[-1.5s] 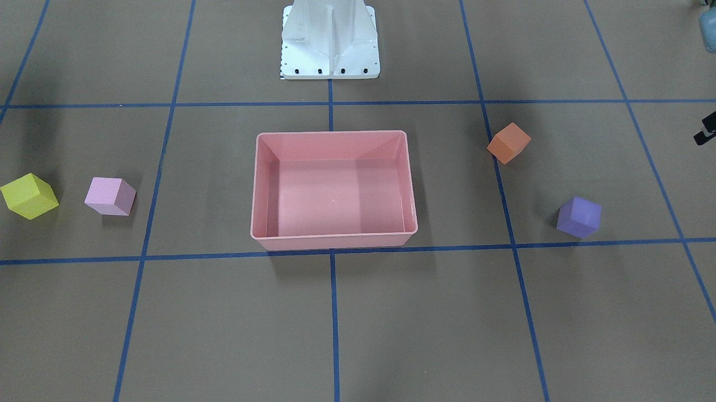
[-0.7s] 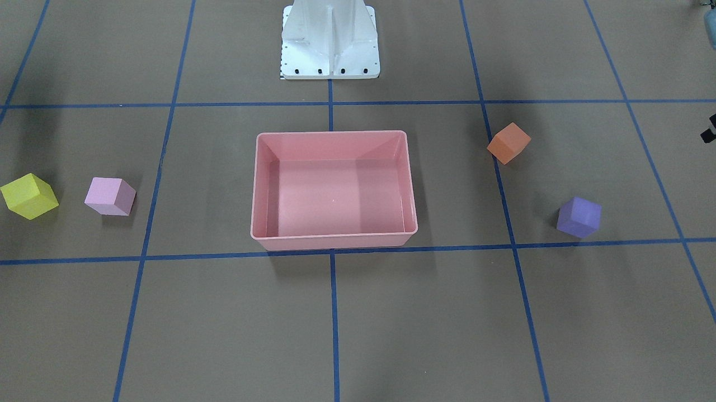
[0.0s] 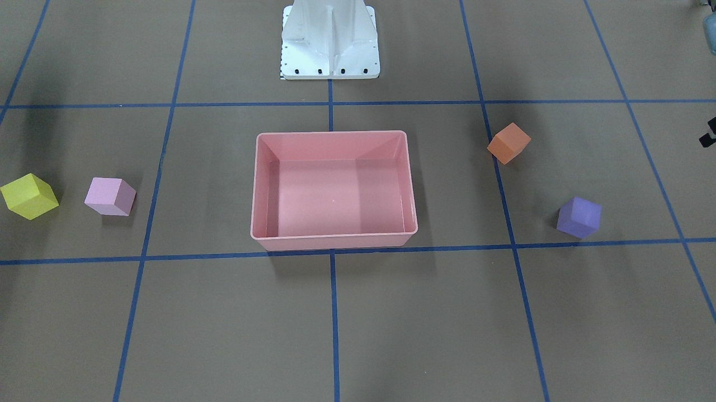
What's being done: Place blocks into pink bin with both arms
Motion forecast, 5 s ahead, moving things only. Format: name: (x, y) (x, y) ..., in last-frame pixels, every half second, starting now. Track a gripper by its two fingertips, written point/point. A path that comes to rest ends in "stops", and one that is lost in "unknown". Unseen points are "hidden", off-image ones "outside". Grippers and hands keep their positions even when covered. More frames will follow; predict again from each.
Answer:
yellow block: (29, 195) (29, 195) (29, 195) (29, 195) (29, 195) (29, 195) (62, 194) (141, 188) (213, 176) (285, 163) (311, 169)
robot's left gripper: outside/(705, 145) outside/(705, 148) outside/(705, 149) outside/(705, 149) outside/(705, 150) (714, 162)/(674, 160) (603, 173)/(567, 167) (550, 163)/(520, 144) (542, 161)/(514, 135) (530, 154)/(504, 128) (523, 151)/(499, 125)
robot's right gripper: outside outside (18, 163)/outside (37, 175)/outside (38, 184)/outside (39, 187)/(13, 201) (58, 187)/(27, 198) (171, 178)/(141, 184) (268, 153)/(240, 155) (305, 154)/(281, 155) (318, 155)/(280, 157)

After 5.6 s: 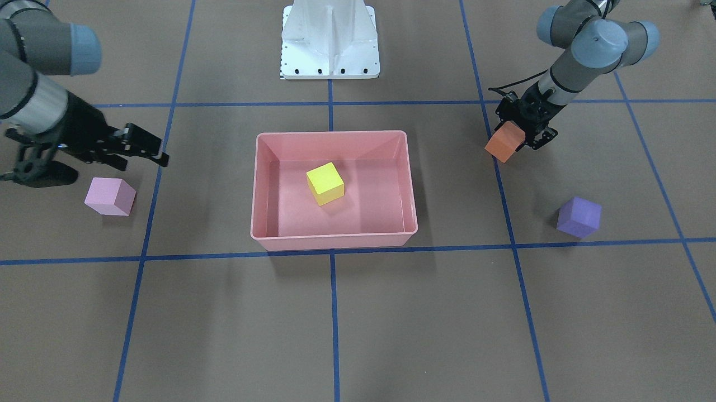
light pink block: (110, 197) (110, 197) (110, 197) (110, 197) (110, 197) (114, 197) (142, 196) (198, 191) (247, 188) (261, 194) (274, 201)
orange block: (506, 142) (485, 141) (465, 140) (426, 152) (382, 169) (361, 175) stops
robot's left gripper: (522, 150)/(499, 126) (514, 139)/(499, 123) (487, 142)/(468, 124) (430, 157)/(408, 139) (392, 165)/(370, 150) (404, 169)/(368, 146) (520, 196)/(480, 176) (634, 227)/(591, 206) (645, 230)/(603, 212) (630, 228)/(589, 214) (606, 226)/(567, 215)
robot's right gripper: (169, 163)/(130, 166) (84, 166)/(44, 173) (94, 175)/(54, 177) (113, 185)/(74, 185) (120, 195)/(80, 195) (127, 194)/(90, 193) (138, 191)/(113, 193) (187, 193)/(161, 195) (268, 181)/(246, 182) (303, 179)/(281, 180) (308, 178)/(275, 179)

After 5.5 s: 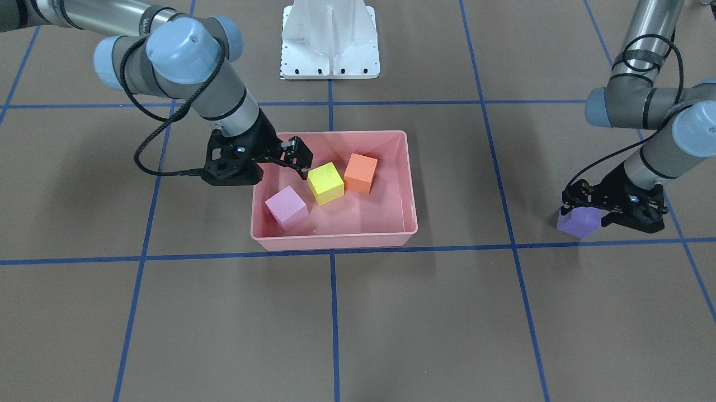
purple block: (580, 217) (569, 217) (543, 214) (458, 199) (361, 183) (360, 197) (360, 212) (359, 218) stops
robot's left gripper: (599, 223)/(562, 212) (586, 222)/(556, 212) (535, 217)/(513, 210) (431, 185)/(407, 183) (373, 180)/(351, 181) (381, 195)/(358, 195) (450, 189)/(412, 185) (598, 172)/(559, 162) outside/(698, 165) outside outside
robot's right gripper: (298, 176)/(258, 176) (205, 185)/(164, 185) (111, 178)/(68, 182) (84, 174)/(40, 179) (80, 175)/(37, 179) (78, 175)/(35, 178) (50, 173)/(6, 177) outside outside outside outside

